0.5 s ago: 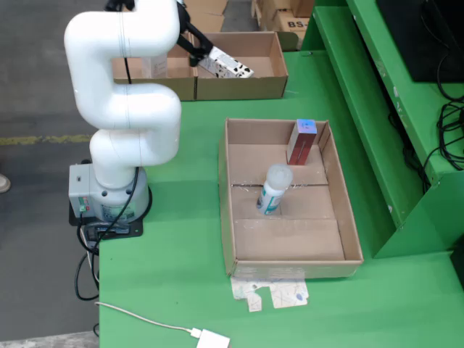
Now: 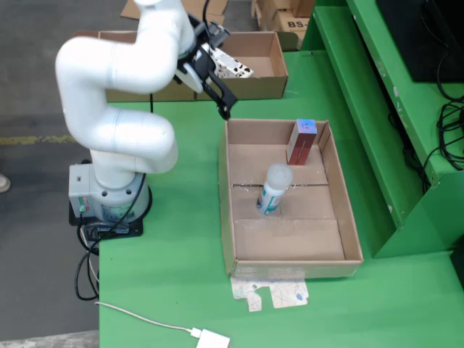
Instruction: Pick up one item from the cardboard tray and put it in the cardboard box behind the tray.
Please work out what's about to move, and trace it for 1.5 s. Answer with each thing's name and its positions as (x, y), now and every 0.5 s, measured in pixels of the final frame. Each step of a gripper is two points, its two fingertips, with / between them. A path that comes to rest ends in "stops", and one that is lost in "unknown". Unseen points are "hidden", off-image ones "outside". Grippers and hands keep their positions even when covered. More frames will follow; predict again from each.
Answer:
black two-finger gripper: (193, 78)/(227, 118) (216, 104)/(240, 160) (220, 149)/(228, 221) (218, 186)/(218, 262)

